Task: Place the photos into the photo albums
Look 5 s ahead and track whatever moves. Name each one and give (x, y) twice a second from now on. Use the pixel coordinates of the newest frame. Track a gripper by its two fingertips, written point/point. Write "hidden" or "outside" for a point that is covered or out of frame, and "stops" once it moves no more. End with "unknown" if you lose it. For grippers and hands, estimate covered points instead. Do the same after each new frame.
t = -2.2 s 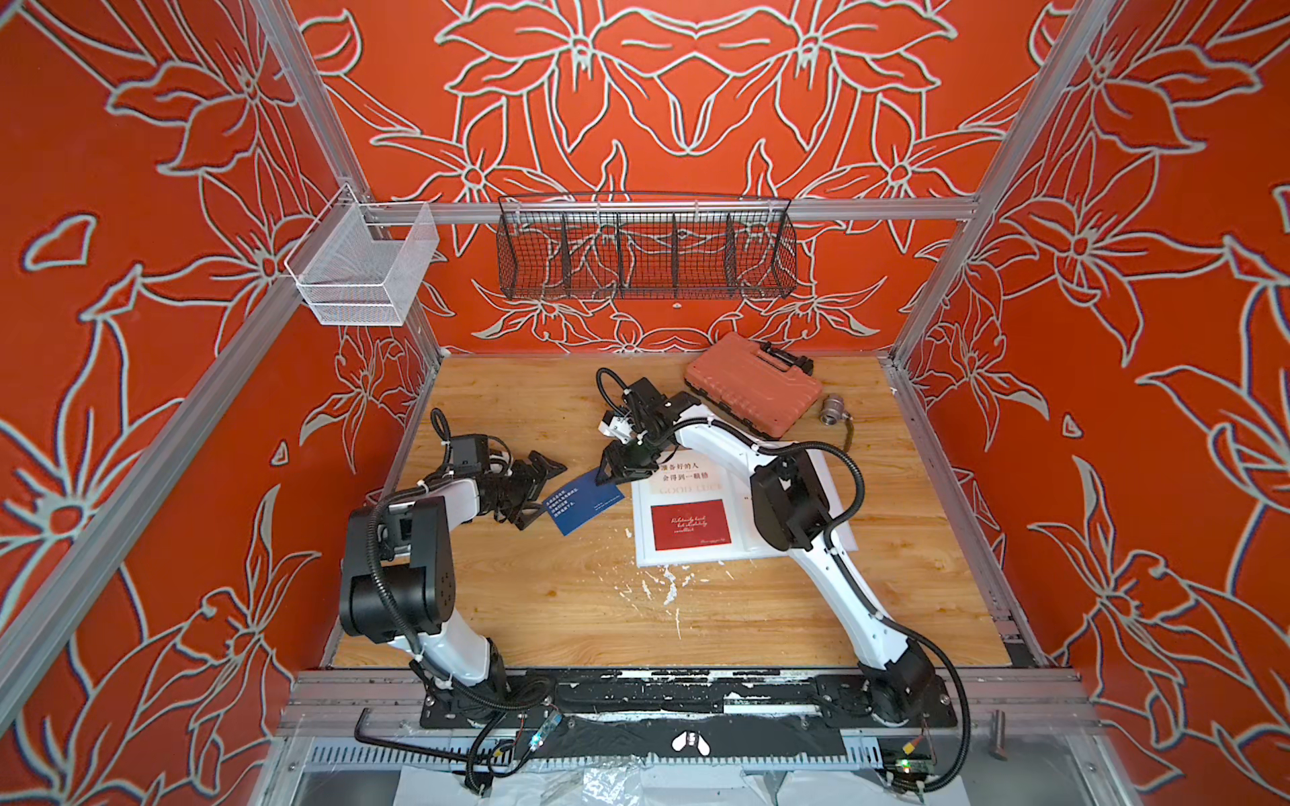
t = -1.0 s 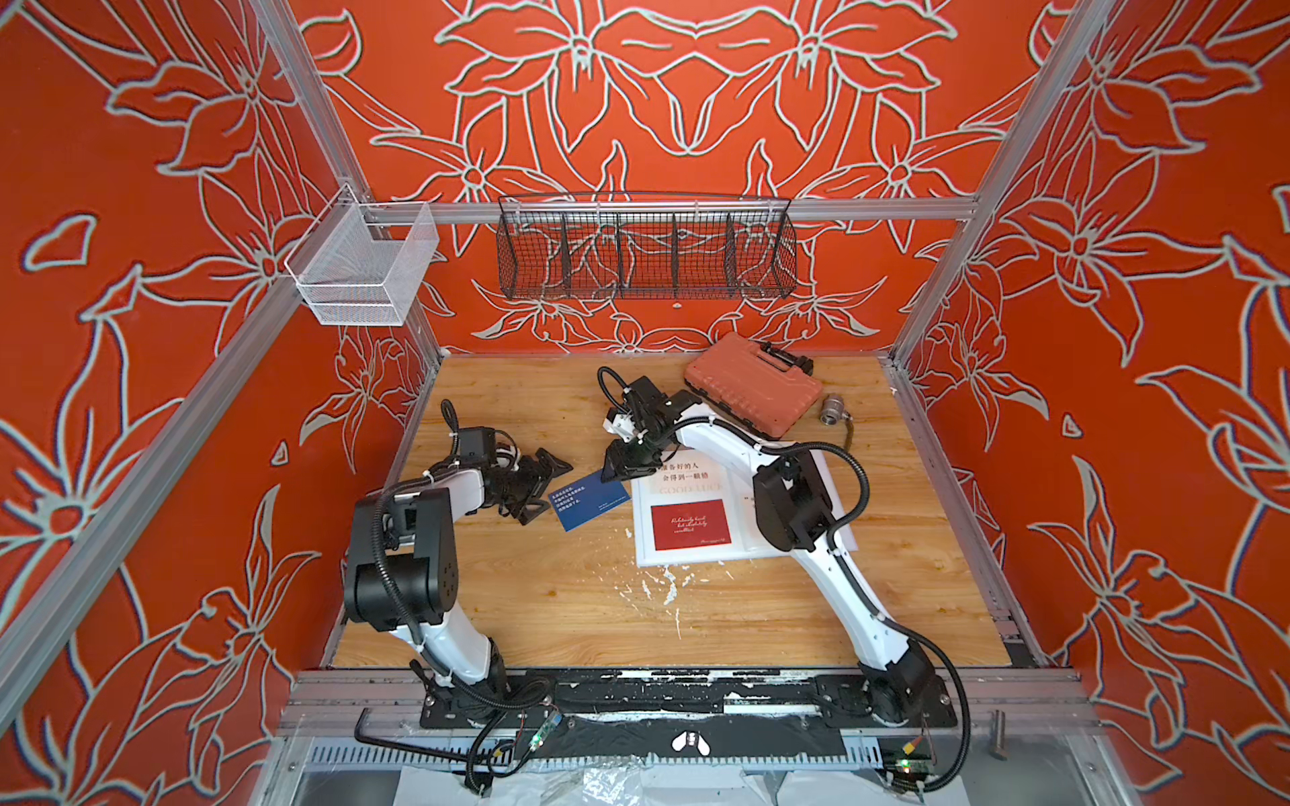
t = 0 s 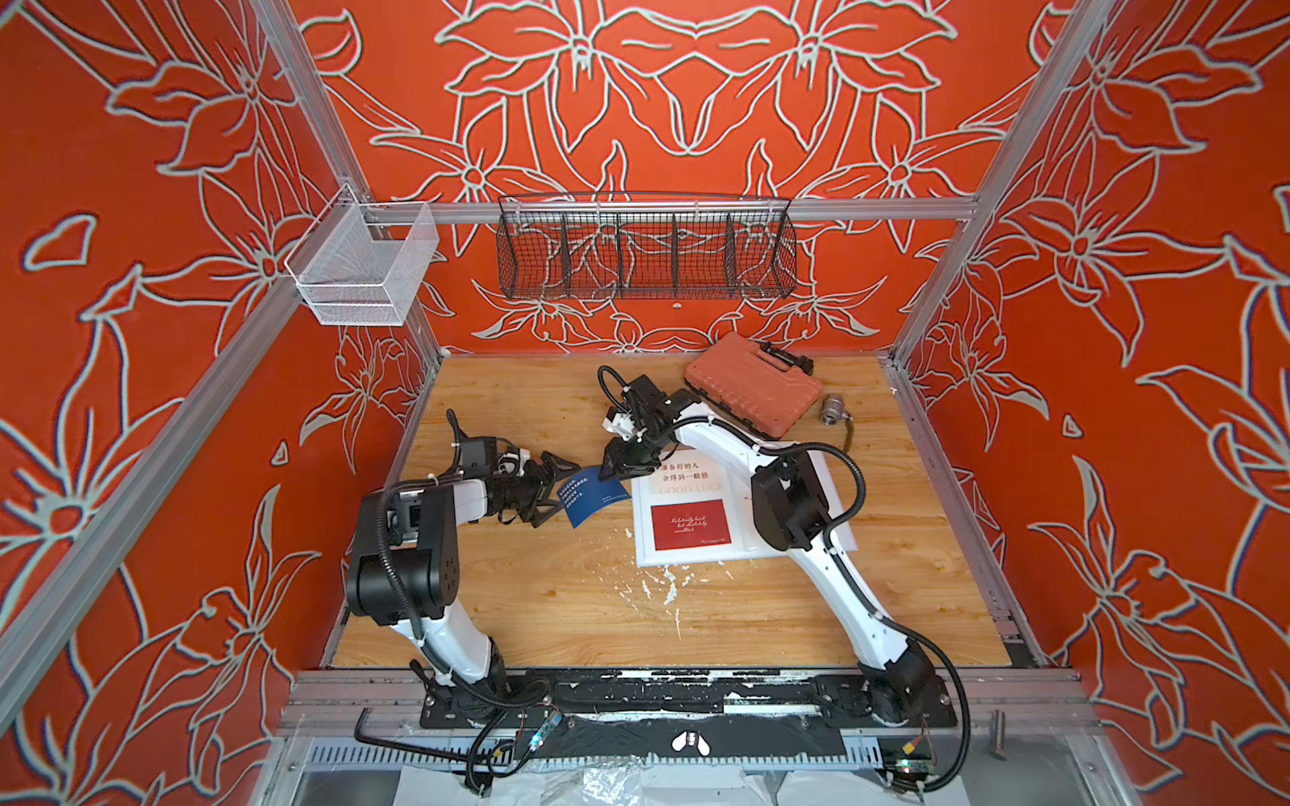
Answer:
left gripper: (564, 508)/(580, 467) (570, 521)/(583, 478) (567, 527)/(581, 483) (559, 531)/(576, 488) (540, 531)/(567, 488) (549, 519)/(578, 479) (559, 507)/(590, 471) (565, 508)/(595, 472) stops
right gripper: (601, 480)/(615, 480) (601, 478)/(615, 480) (599, 478)/(614, 480) (597, 477)/(613, 479) (596, 476)/(613, 476) (596, 486)/(612, 486) (595, 496)/(611, 496) (598, 489)/(614, 490) (601, 492)/(618, 493) (600, 501)/(620, 503) (599, 501)/(621, 506)

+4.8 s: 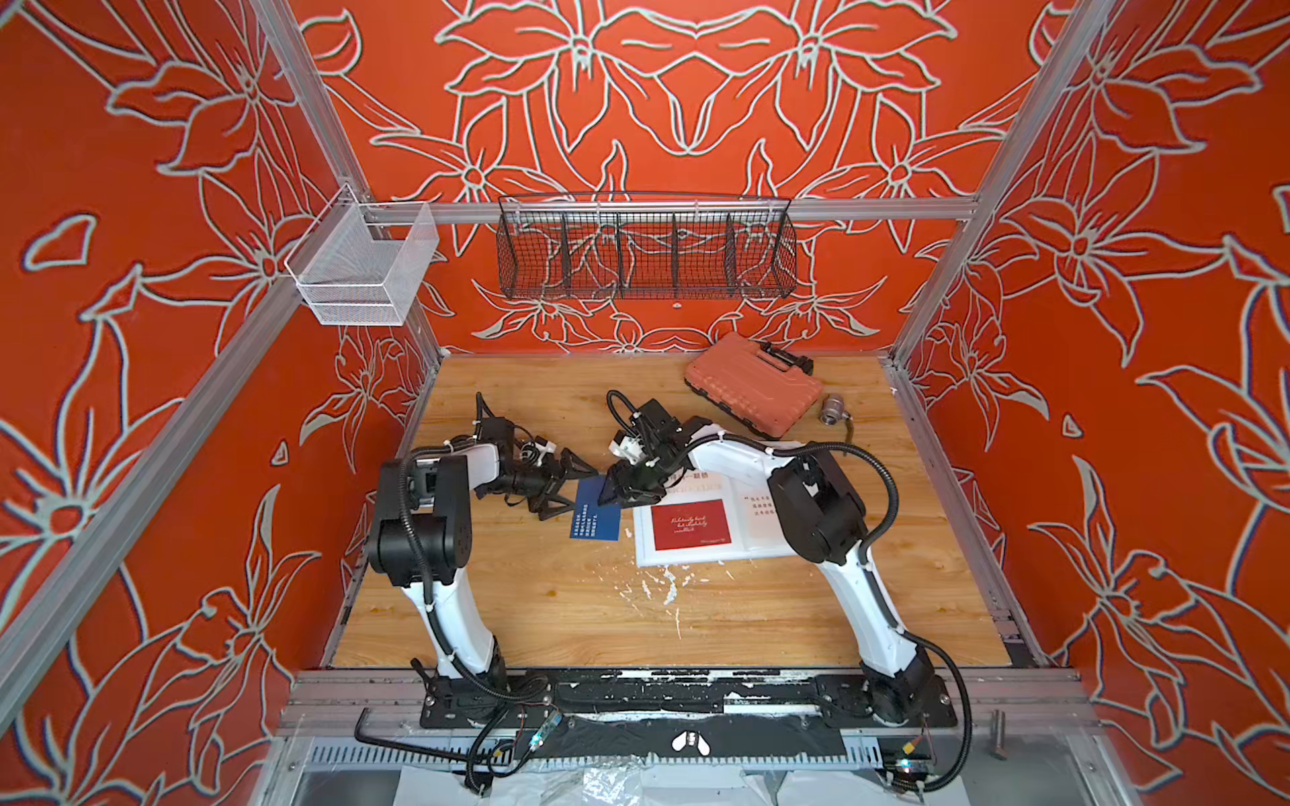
left gripper: (574, 508)/(599, 474) (568, 506)/(595, 474) (572, 504)/(601, 474) (573, 504)/(601, 474) (576, 508)/(601, 476) (575, 506)/(602, 477) (576, 503)/(603, 473) (577, 504)/(600, 472) (577, 508)/(600, 473) (572, 507)/(599, 472) (564, 482)/(589, 447)

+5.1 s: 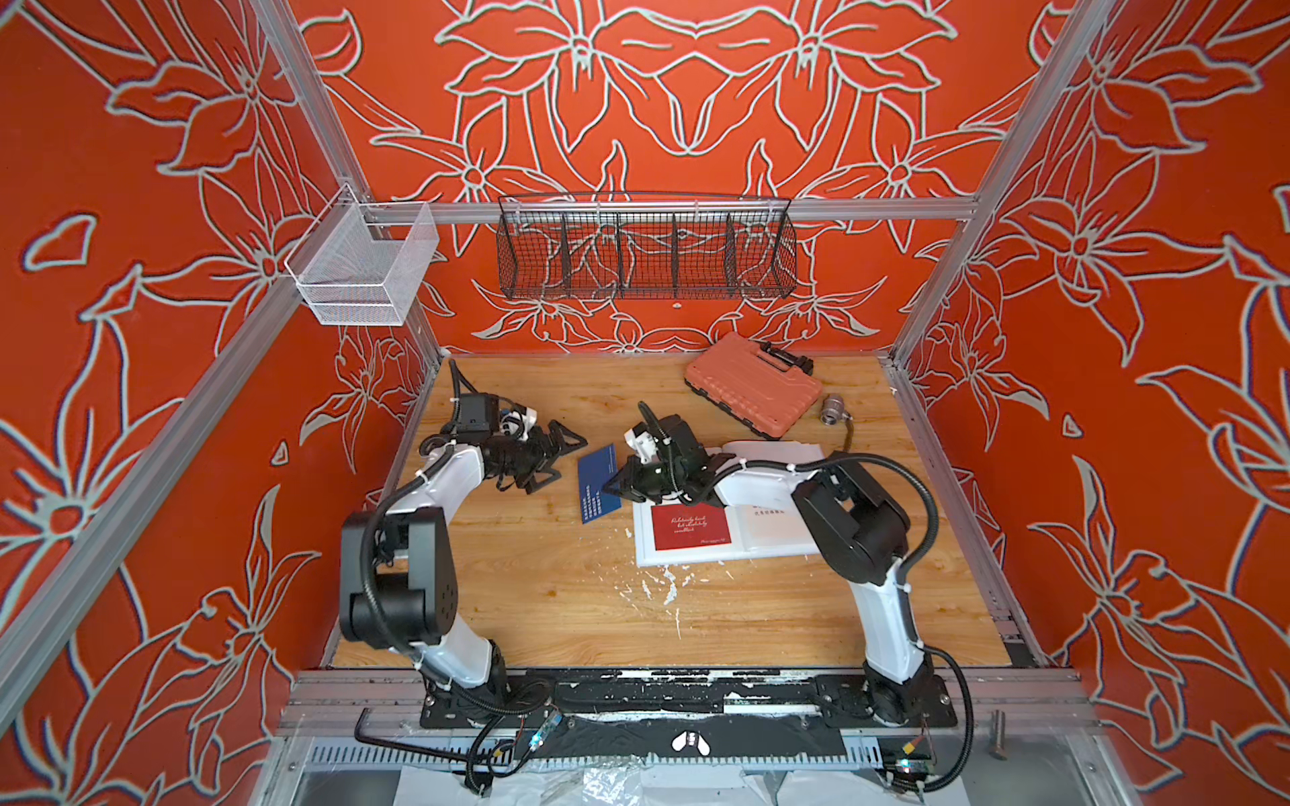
blue photo card: (599, 484) (631, 413) (644, 392) (653, 381) (654, 379) (662, 384) (683, 407) (688, 444) (694, 470) stops
left gripper: (562, 476)/(587, 441) (584, 447)/(605, 411) (615, 427)/(630, 395) (631, 410)/(640, 391) (638, 401)/(644, 392) (647, 400)/(652, 392) (665, 415)/(668, 410) (669, 447)/(670, 442) (673, 470)/(674, 466) stops
right gripper: (603, 486)/(619, 492) (631, 421)/(645, 431) (642, 402)/(653, 414) (651, 391)/(661, 406) (655, 392)/(665, 410) (689, 410)/(697, 432) (752, 443)/(762, 467) (766, 473)/(786, 495) (775, 491)/(804, 511) stops

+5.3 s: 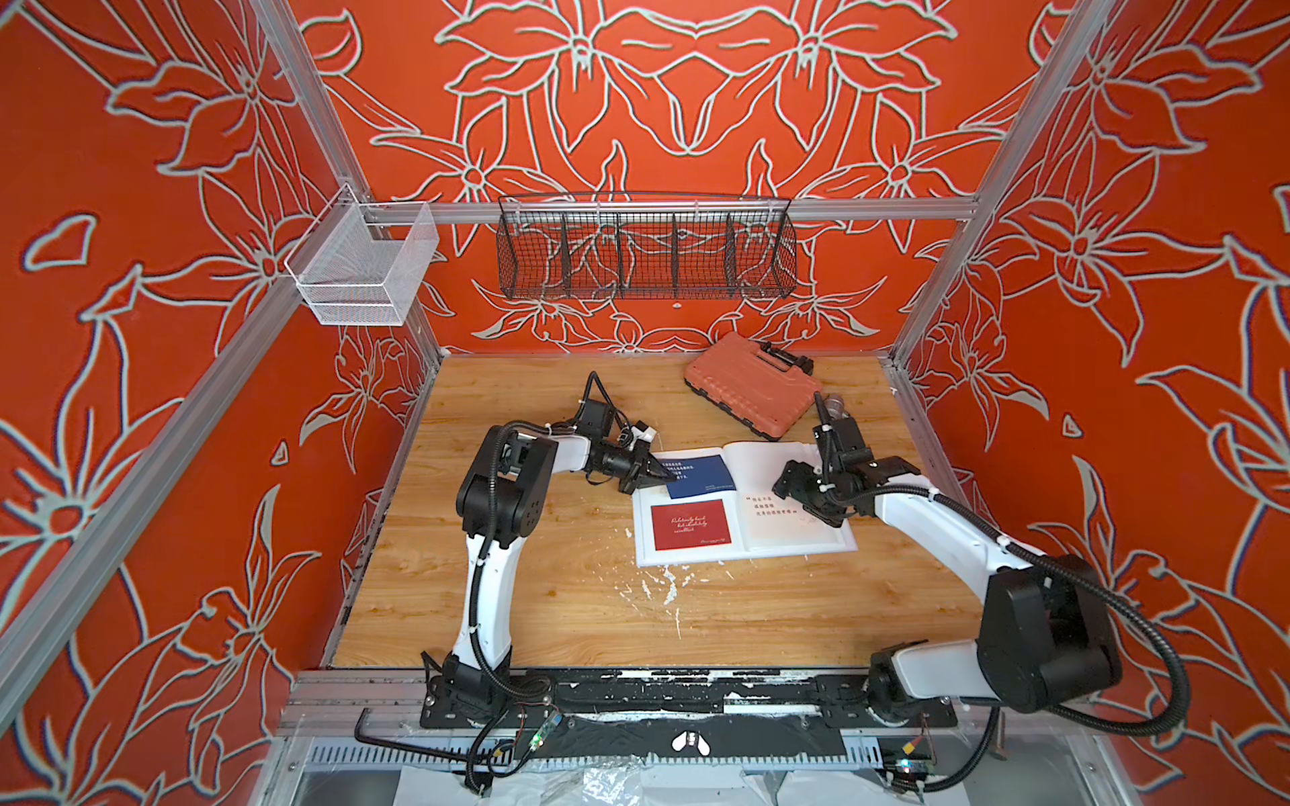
blue photo card: (697, 476) (697, 479) (701, 478) (703, 475) (706, 477) (712, 475) (719, 472) stops
left gripper: (675, 480)/(675, 476) (674, 487)/(674, 483) (678, 484)/(678, 480) (679, 480)/(679, 476) (682, 482)/(682, 478) (689, 479)/(689, 475) (697, 476)/(697, 472) (702, 474)/(702, 470) (694, 475)/(711, 466) stops

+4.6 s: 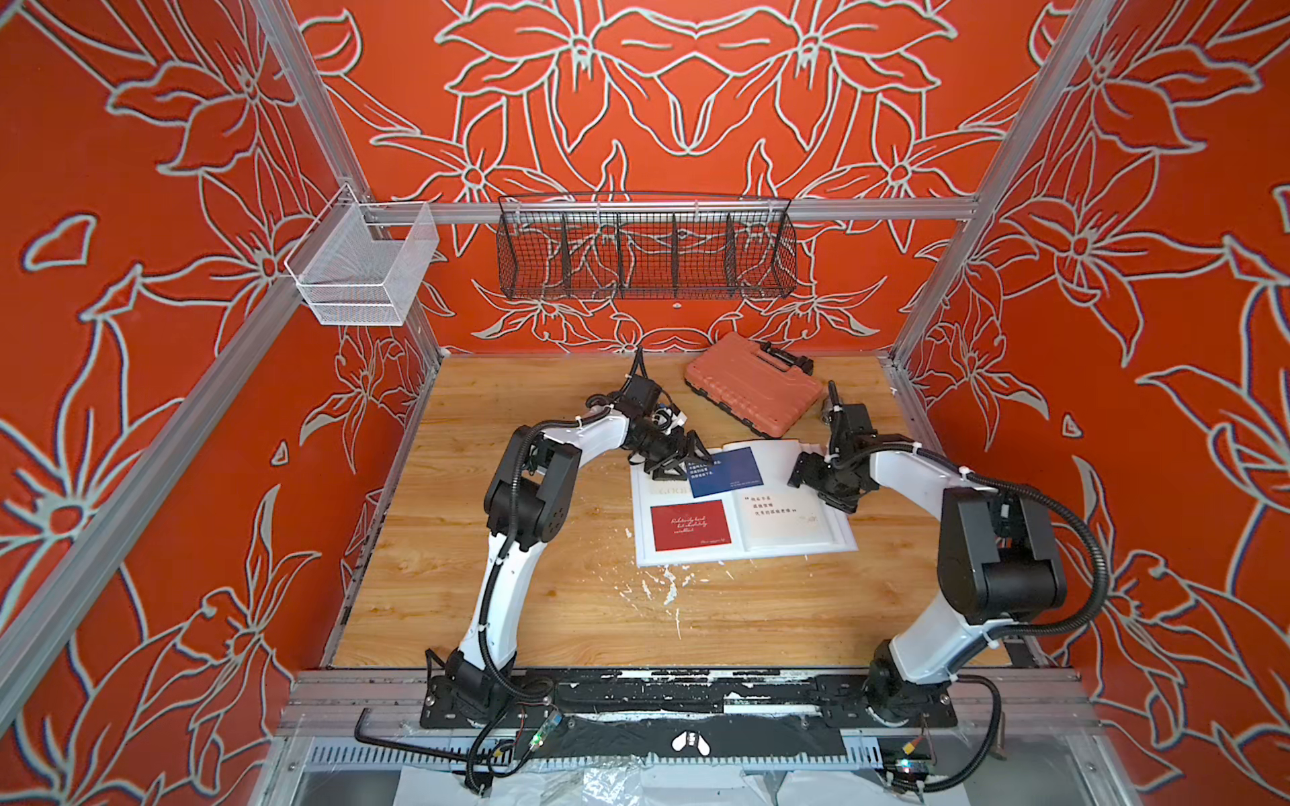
blue photo card: (722, 472) (724, 472) (724, 472) (726, 472) (736, 469) (745, 467) (753, 467) stops
left gripper: (685, 478)/(712, 461) (685, 480)/(713, 461) (683, 480)/(713, 461) (689, 480)/(724, 461) (698, 478)/(734, 459) (707, 478)/(744, 459) (718, 479)/(756, 461) (726, 480)/(762, 461) stops

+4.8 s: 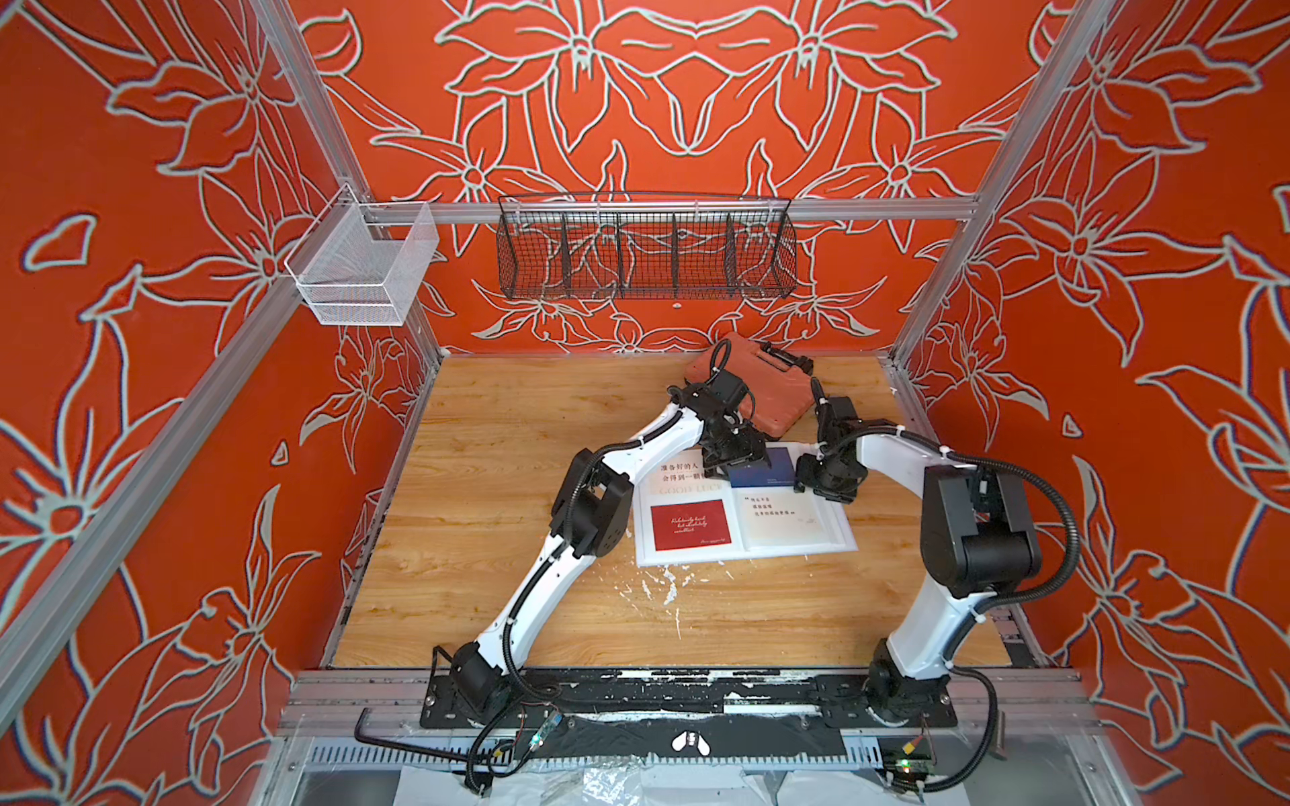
left gripper: (730, 480)/(768, 463) (728, 479)/(768, 463) (725, 475)/(767, 461) (726, 473)/(769, 459) (730, 471)/(773, 459) (732, 469)/(776, 459) (733, 471)/(780, 465) (731, 472)/(779, 465) (733, 472)/(780, 465) (726, 470)/(772, 464) (676, 451)/(728, 445)

